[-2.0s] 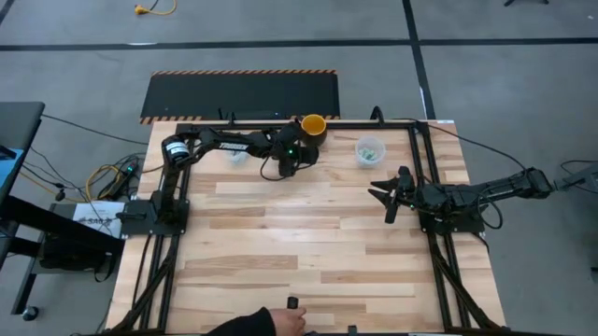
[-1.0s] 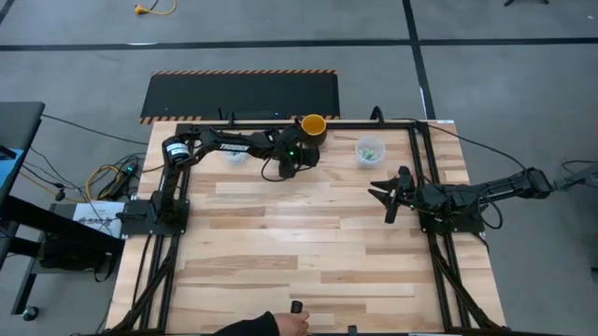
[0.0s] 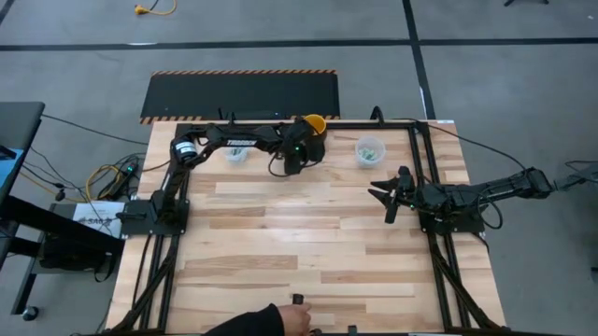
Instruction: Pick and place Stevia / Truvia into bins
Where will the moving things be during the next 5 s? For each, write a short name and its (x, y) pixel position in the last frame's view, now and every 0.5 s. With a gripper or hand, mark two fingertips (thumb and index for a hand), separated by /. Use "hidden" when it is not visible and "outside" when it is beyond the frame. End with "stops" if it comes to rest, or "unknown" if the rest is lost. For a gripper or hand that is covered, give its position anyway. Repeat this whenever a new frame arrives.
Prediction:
human hand: (307, 330)/(311, 305) (307, 330)/(305, 304) (307, 330)/(299, 302) (307, 329)/(297, 300) (310, 328)/(310, 299) (309, 328)/(309, 299) outside outside outside outside outside
robot's left gripper: (310, 158)/(310, 158) (315, 160)/(315, 160) (315, 160)/(315, 160) (309, 159)/(309, 159) (308, 156)/(308, 156) (306, 157)/(306, 157) (318, 157)/(318, 157) (301, 187)/(301, 187) (264, 187)/(264, 187) stops
robot's right gripper: (368, 189)/(370, 183) (368, 189)/(370, 183) (368, 189)/(370, 183) (368, 189)/(370, 183) (368, 189)/(370, 183) (368, 189)/(370, 183) (368, 189)/(370, 183) (368, 189)/(370, 183) (368, 190)/(370, 183) (377, 173)/(378, 167) (351, 161)/(355, 156)

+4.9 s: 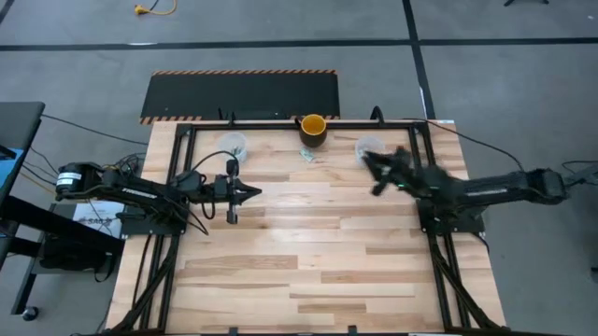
green and white sweetener packet: (306, 155) (306, 155) (306, 155) (306, 155) (306, 155) (306, 155) (306, 155) (306, 155) (306, 158) (302, 176) (299, 193)
robot's right gripper: (365, 156)/(368, 151) (326, 165)/(330, 162) (306, 166)/(312, 162) (303, 161)/(309, 158) (306, 157)/(312, 155) (308, 157)/(313, 155) (309, 156)/(314, 153) (310, 156)/(316, 153) (311, 158)/(317, 155) (308, 175)/(313, 171) (304, 207)/(305, 201)

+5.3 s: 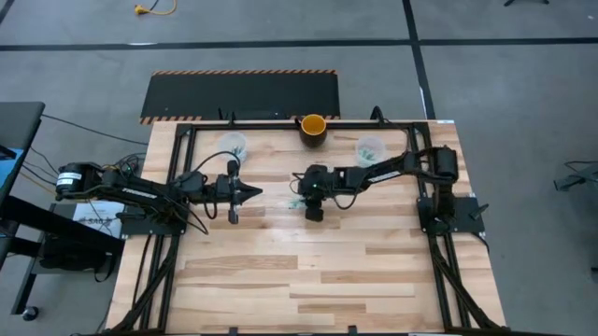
robot's left gripper: (263, 190)/(263, 190) (268, 190)/(268, 195) (290, 192)/(289, 203) (296, 198)/(296, 209) (293, 199)/(293, 209) (291, 197)/(292, 207) (297, 200)/(297, 209) (299, 205)/(299, 205) (265, 170)/(265, 170) (228, 154)/(228, 154) (226, 147)/(227, 148)
robot's right gripper: (301, 202)/(301, 196) (296, 182)/(298, 176) (316, 176)/(320, 169) (332, 180)/(337, 174) (334, 226)/(332, 218) (331, 216)/(330, 208) stops

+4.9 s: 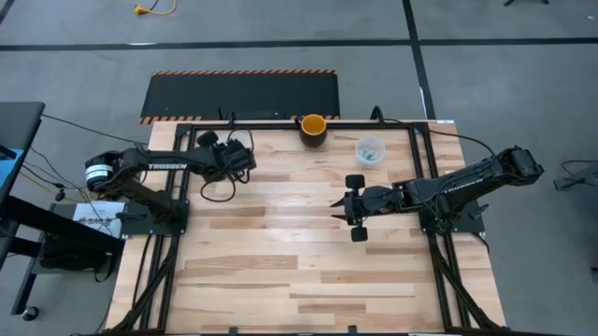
robot's left gripper: (225, 149)/(225, 149) (228, 147)/(231, 150) (227, 143)/(232, 150) (234, 154)/(241, 163) (257, 195)/(256, 206) (216, 198)/(212, 209) (230, 206)/(226, 216) (235, 197)/(233, 207) stops
robot's right gripper: (331, 215)/(331, 207) (331, 215)/(331, 207) (332, 215)/(331, 207) (329, 203)/(329, 196) (311, 212)/(310, 205) (374, 204)/(370, 196) (379, 205)/(376, 198) (376, 209)/(373, 201) stops

